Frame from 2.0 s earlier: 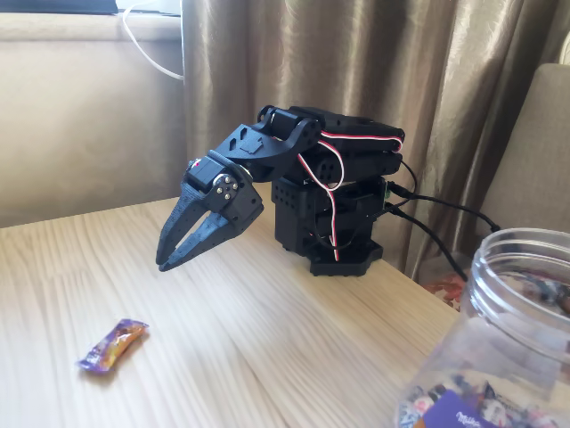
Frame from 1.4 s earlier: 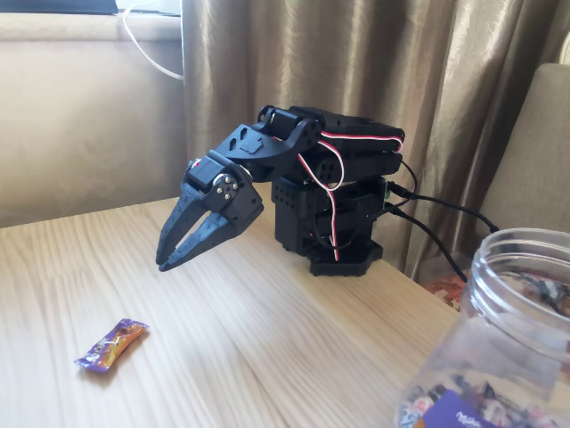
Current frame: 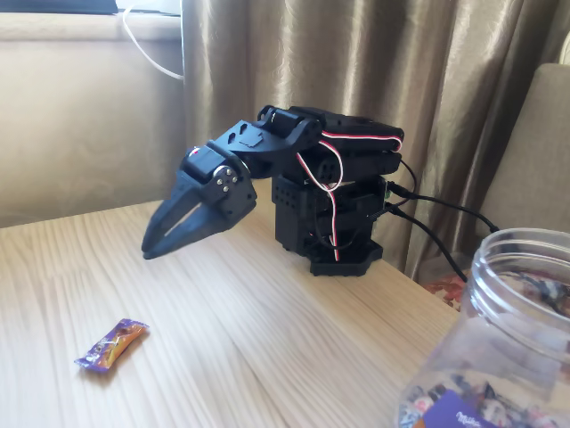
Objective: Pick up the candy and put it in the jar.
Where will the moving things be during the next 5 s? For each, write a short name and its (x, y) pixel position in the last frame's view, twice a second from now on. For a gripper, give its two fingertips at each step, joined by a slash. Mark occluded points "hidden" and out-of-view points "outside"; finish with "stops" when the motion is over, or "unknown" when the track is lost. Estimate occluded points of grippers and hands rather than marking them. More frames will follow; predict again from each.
black robot gripper: (143, 251)/(145, 258) (149, 227)/(152, 234) (109, 226)/(137, 234) (95, 258)/(134, 256) (76, 291)/(111, 292) (98, 309)/(129, 311) (105, 316)/(138, 323) (95, 324)/(133, 337) (85, 333)/(129, 352) (91, 338)/(136, 358) (100, 344)/(134, 359)

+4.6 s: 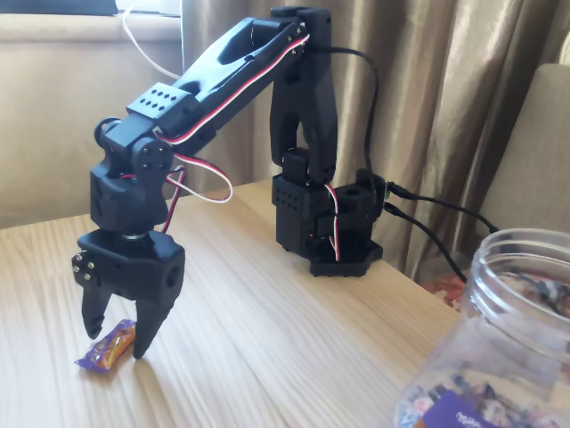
purple and orange wrapped candy: (112, 346) (116, 347) (120, 350) (120, 351) (118, 352) (89, 303) (60, 210) (92, 96) (252, 43) (508, 47) hidden
black robot gripper: (94, 338)/(138, 358) (102, 344)/(134, 359) (110, 348)/(134, 359) (110, 349)/(134, 359) (105, 352)/(132, 359) (75, 303)/(104, 309) (41, 209)/(75, 220) (65, 92)/(104, 114) (232, 33)/(260, 66) (530, 34)/(517, 71) outside

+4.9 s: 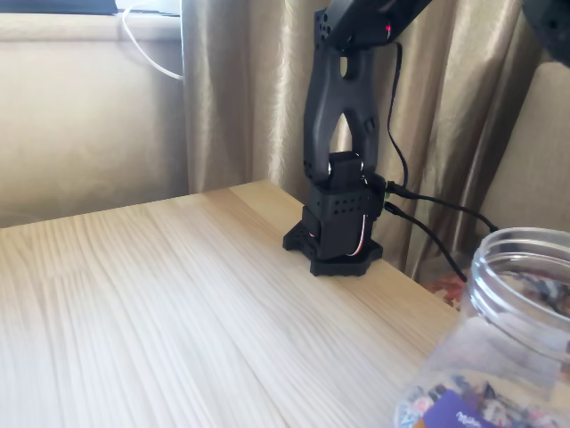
black robot gripper: outside outside outside outside outside outside (397, 199)/(401, 197) (177, 221)/(182, 227) (161, 258)/(166, 265) (170, 267)/(175, 273) (171, 267)/(175, 273)

